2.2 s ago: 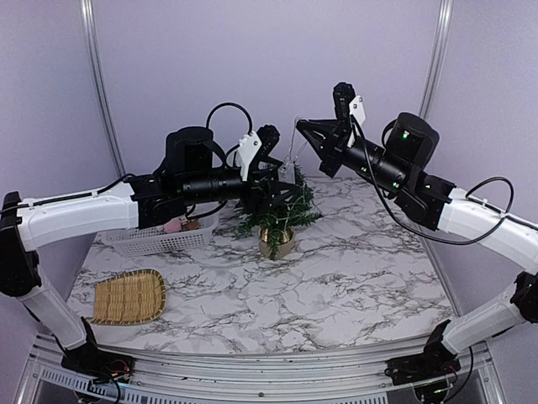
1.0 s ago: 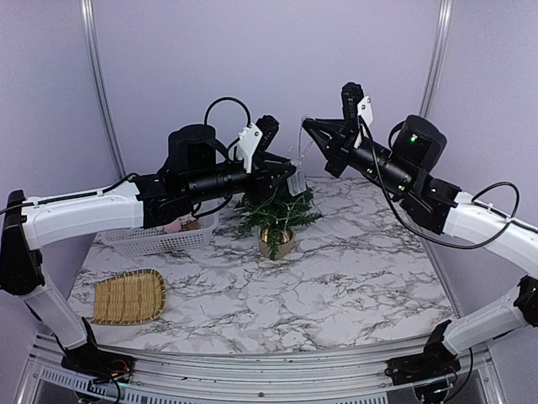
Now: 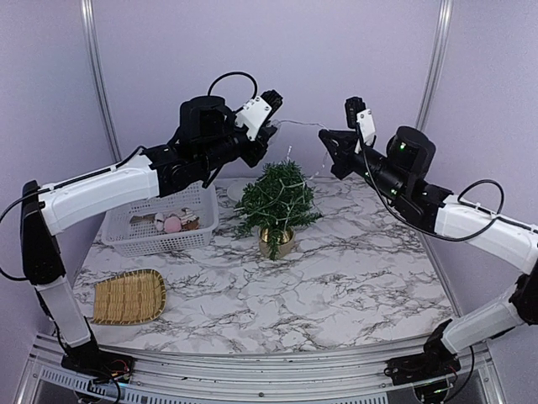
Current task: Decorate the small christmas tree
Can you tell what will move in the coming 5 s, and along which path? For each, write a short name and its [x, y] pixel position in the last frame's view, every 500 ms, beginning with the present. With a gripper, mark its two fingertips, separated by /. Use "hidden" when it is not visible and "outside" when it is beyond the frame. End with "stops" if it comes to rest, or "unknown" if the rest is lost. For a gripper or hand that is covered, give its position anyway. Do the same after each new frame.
string lights with clear battery box: [282, 172] [279, 176] [275, 186] [273, 191] [272, 196] stops
robot's left gripper: [268, 125]/[273, 130] [260, 132]/[265, 136] [238, 155]/[242, 159] [231, 169]/[236, 173] [233, 190]/[238, 194] [232, 191]/[241, 199] [207, 170]/[225, 182] [158, 171]/[178, 170] [161, 212]/[176, 209] [168, 213]/[180, 211] [165, 224]/[179, 222]
robot's right gripper: [321, 133]/[321, 133] [310, 153]/[310, 153] [303, 159]/[308, 157] [298, 162]/[307, 159] [297, 163]/[309, 158] [300, 158]/[315, 153] [305, 147]/[323, 140] [319, 145]/[338, 139] [328, 170]/[345, 165] [335, 192]/[349, 190] [335, 192]/[348, 190]

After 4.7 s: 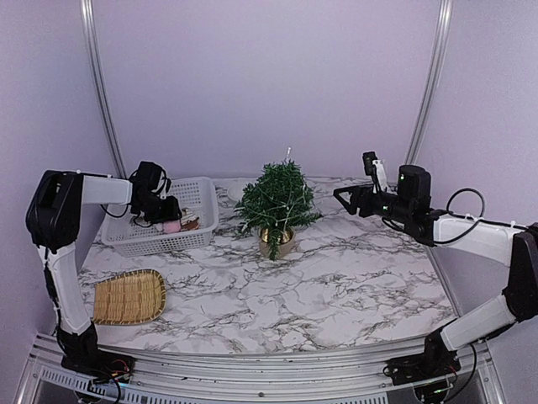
pink pom-pom ornament: [171, 226] [170, 226] [165, 202] [189, 189] [206, 189] [236, 201] [253, 204] [252, 207] [247, 213] [242, 219] [241, 223]
robot's left gripper: [168, 218]/[180, 216] [166, 224]/[177, 223] [164, 195]/[172, 194] [189, 182]/[197, 182] [211, 179]/[217, 180] [246, 189]/[251, 192] [258, 189]/[263, 191] [260, 189]/[265, 191] [250, 185]/[256, 187] [245, 210]/[250, 213] [241, 211]/[247, 213]
robot's right gripper: [335, 192]/[349, 190] [335, 192]/[348, 190] [335, 191]/[348, 189] [331, 193]/[340, 188] [308, 220]/[314, 209] [279, 253]/[284, 237] [267, 261]/[271, 246] [268, 245]/[268, 245] [280, 231]/[280, 231] [283, 236]/[283, 236] [284, 236]/[284, 236]

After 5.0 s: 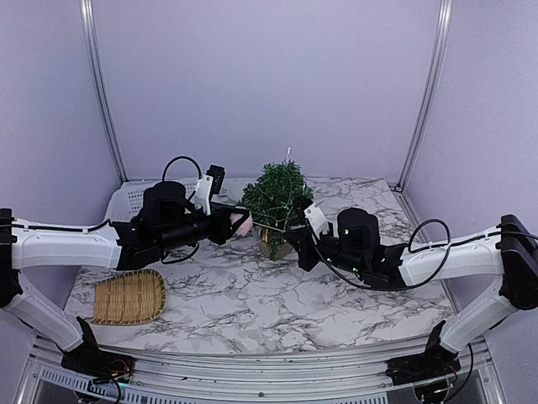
robot's left gripper: [241, 211]/[247, 213] [243, 206]/[250, 208] [247, 205]/[253, 207] [252, 207]/[257, 210] [248, 201]/[254, 203] [245, 203]/[251, 205] [245, 211]/[251, 213] stops
robot's right gripper: [285, 235]/[285, 235] [287, 230]/[287, 230] [285, 229]/[285, 229] [287, 227]/[287, 227] [290, 223]/[290, 223] [288, 230]/[288, 230] [285, 232]/[285, 232] [275, 237]/[275, 237] [266, 241]/[266, 241] [258, 230]/[258, 230] [255, 227]/[255, 227]

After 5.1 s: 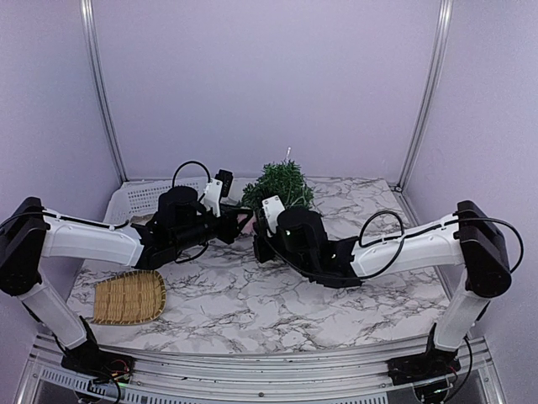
pink pom-pom ornament: [246, 223] [245, 224] [245, 225] [244, 226] [243, 225] [242, 225] [245, 230] [251, 238] [259, 242] stops
robot's left gripper: [246, 211]/[252, 213] [246, 212]/[252, 214] [245, 214]/[249, 216] [244, 214]/[249, 216] [242, 213]/[246, 215] [241, 213]/[245, 215] [243, 215]/[250, 217] [234, 211]/[250, 217] [226, 208]/[245, 214] [215, 204]/[234, 206] [204, 212]/[221, 213]
robot's right gripper: [256, 225]/[256, 225] [261, 214]/[261, 214] [269, 217]/[269, 217] [274, 219]/[274, 219] [278, 223]/[278, 223] [279, 225]/[279, 225] [278, 226]/[278, 226] [277, 226]/[277, 226] [273, 228]/[277, 227] [270, 227]/[288, 220] [306, 206]/[325, 199]

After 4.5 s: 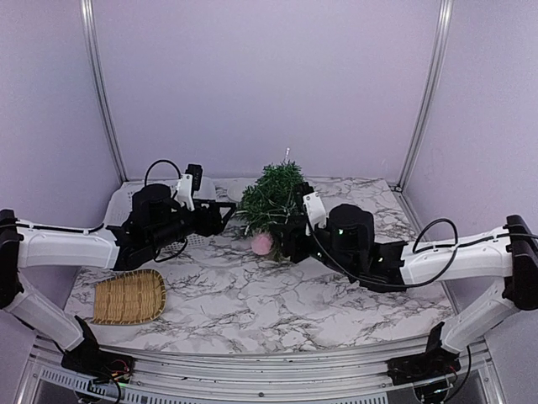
string lights with clear battery box: [272, 199] [272, 199] [272, 199] [272, 199] [272, 199] [272, 199] [274, 202] [277, 208] [278, 214] stops
pink pom-pom ornament: [261, 244] [262, 244] [262, 244] [262, 244] [262, 244] [262, 244] [258, 244] [250, 242] [241, 236] stops
robot's left gripper: [215, 204]/[234, 206] [204, 212]/[221, 213] [197, 221]/[212, 220] [215, 249]/[225, 249] [222, 255]/[231, 256] [223, 256]/[231, 257] [224, 258]/[232, 259] [229, 257]/[237, 257] [226, 253]/[234, 253] [186, 209]/[196, 207] [162, 205]/[174, 202]
robot's right gripper: [270, 227]/[288, 220] [306, 206]/[325, 199] [346, 206]/[361, 206] [335, 226]/[343, 229] [314, 217]/[318, 221] [292, 222]/[296, 225] [287, 225]/[289, 228] [290, 232]/[293, 235] [293, 244]/[295, 247] [302, 242]/[304, 244] [325, 227]/[329, 229]

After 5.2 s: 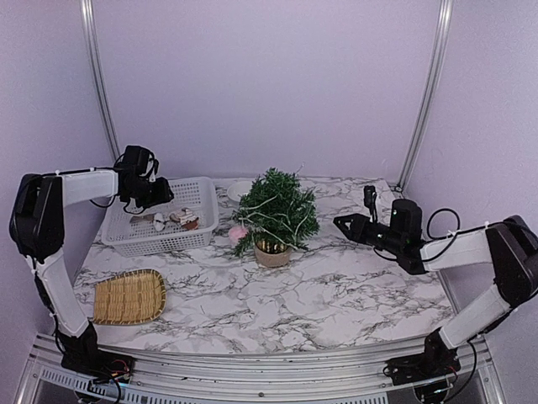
brown and white figurine ornament: [186, 220] [186, 220] [186, 220] [186, 220] [188, 221] [190, 221] [185, 221] [185, 221] [187, 222] [187, 209] [183, 183]
robot's left gripper: [161, 200]/[173, 196] [168, 200]/[181, 197] [150, 207]/[163, 203] [175, 210]/[186, 207] [178, 218]/[187, 216] [186, 217]/[186, 217] [182, 187]/[182, 187] [178, 200]/[188, 197] [182, 221]/[191, 219] [186, 221]/[187, 221] [181, 173]/[181, 173]
robot's right gripper: [335, 220]/[340, 222] [337, 212]/[345, 213] [330, 208]/[338, 210] [330, 211]/[338, 213] [329, 211]/[337, 213] [329, 208]/[336, 210] [333, 197]/[340, 198] [333, 194]/[341, 196] [335, 191]/[343, 193] [335, 192]/[343, 193] [339, 181]/[348, 182]

